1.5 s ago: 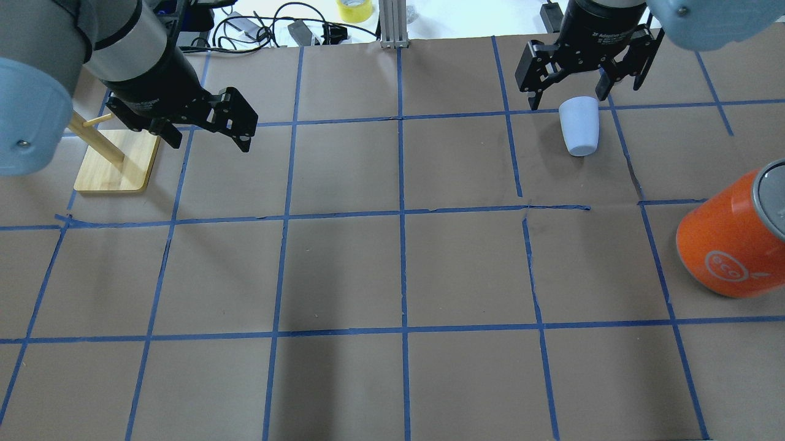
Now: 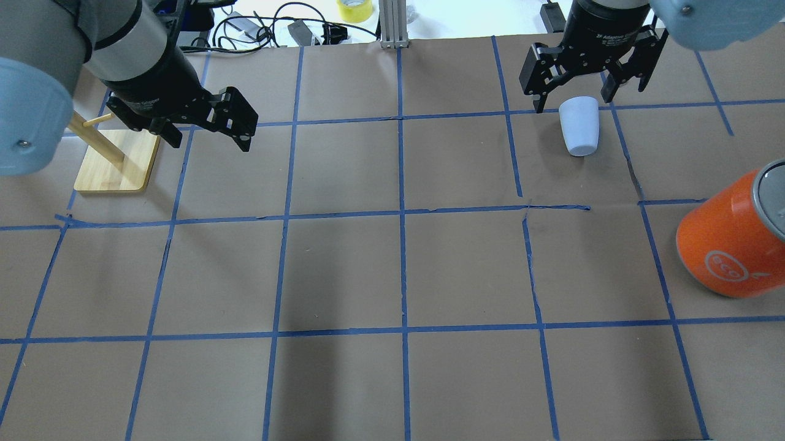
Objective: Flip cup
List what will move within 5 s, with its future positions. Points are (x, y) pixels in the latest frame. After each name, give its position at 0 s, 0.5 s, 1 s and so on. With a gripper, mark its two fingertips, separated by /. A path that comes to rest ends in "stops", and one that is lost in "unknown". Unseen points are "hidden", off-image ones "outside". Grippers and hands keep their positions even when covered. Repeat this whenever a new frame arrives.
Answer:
pale blue cup: (580, 126) (580, 126) (580, 126) (580, 126) (580, 126) (580, 126) (580, 126) (580, 126) (581, 126) (568, 113) (503, 106)
robot's right gripper: (540, 108)/(602, 99) (540, 108)/(603, 98) (541, 107)/(603, 98) (559, 94)/(622, 88) (587, 95)/(648, 93) (580, 106)/(633, 106) (567, 126)/(611, 124) (561, 134)/(602, 132) (562, 125)/(599, 123) (559, 111)/(594, 106) (479, 109)/(513, 92)

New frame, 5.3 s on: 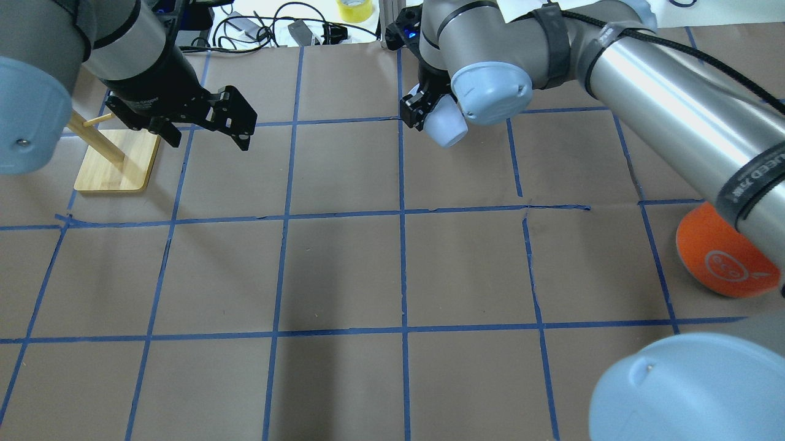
pale blue cup: (442, 119) (396, 137) (367, 158) (347, 181) (336, 195) (336, 195) (336, 191) (336, 189) (337, 195) (336, 190) (336, 186)
robot's left gripper: (181, 142)/(244, 144) (181, 142)/(244, 144) (181, 142)/(244, 144) (181, 142)/(244, 144) (171, 140)/(234, 141) (169, 140)/(231, 139) (167, 138)/(220, 134) (214, 145)/(251, 136) (273, 167)/(295, 155) (307, 189)/(323, 174) (331, 186)/(336, 179)
robot's right gripper: (422, 125)/(453, 103) (385, 161)/(403, 131) (368, 180)/(373, 147) (349, 204)/(349, 172) (340, 210)/(338, 178) (339, 212)/(338, 176) (346, 201)/(345, 161) (413, 157)/(420, 117) (463, 126)/(494, 91) (519, 96)/(572, 82) (542, 88)/(600, 77)

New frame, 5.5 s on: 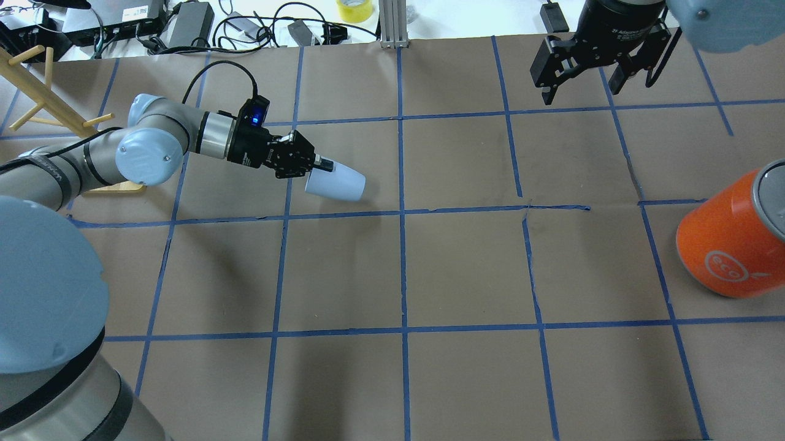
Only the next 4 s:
pale blue cup: (335, 183) (290, 144) (230, 129) (222, 143) stops
robot's left gripper: (331, 165)/(331, 164) (294, 122)/(296, 121) (242, 122)/(244, 122) (233, 140)/(235, 141) (222, 130)/(243, 135) (212, 103)/(254, 117) (184, 105)/(235, 120) (168, 131)/(231, 131) (176, 116)/(241, 113)

